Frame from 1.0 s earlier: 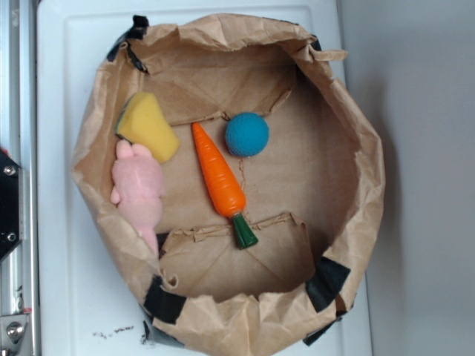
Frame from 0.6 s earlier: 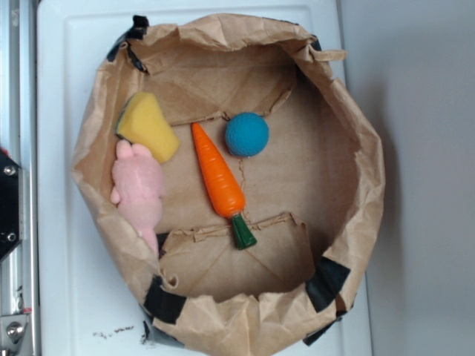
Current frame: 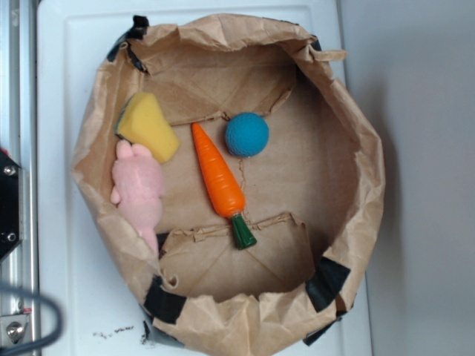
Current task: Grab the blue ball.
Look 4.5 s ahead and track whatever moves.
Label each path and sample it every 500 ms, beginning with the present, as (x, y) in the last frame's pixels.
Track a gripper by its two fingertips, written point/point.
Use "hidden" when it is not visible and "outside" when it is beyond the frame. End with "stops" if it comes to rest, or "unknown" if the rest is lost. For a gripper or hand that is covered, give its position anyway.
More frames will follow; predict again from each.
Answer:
orange toy carrot: (223, 187) (223, 187) (223, 187) (223, 187) (223, 187) (223, 187) (223, 187) (224, 187) (222, 188) (214, 190)
robot's right gripper: outside (193, 153)/(212, 243) (261, 148)/(287, 233) (242, 158)/(261, 236) (220, 139)/(236, 208) (251, 126)/(276, 194) (248, 108)/(279, 171) (234, 125)/(261, 185) (238, 138)/(259, 180) (234, 145)/(250, 179)

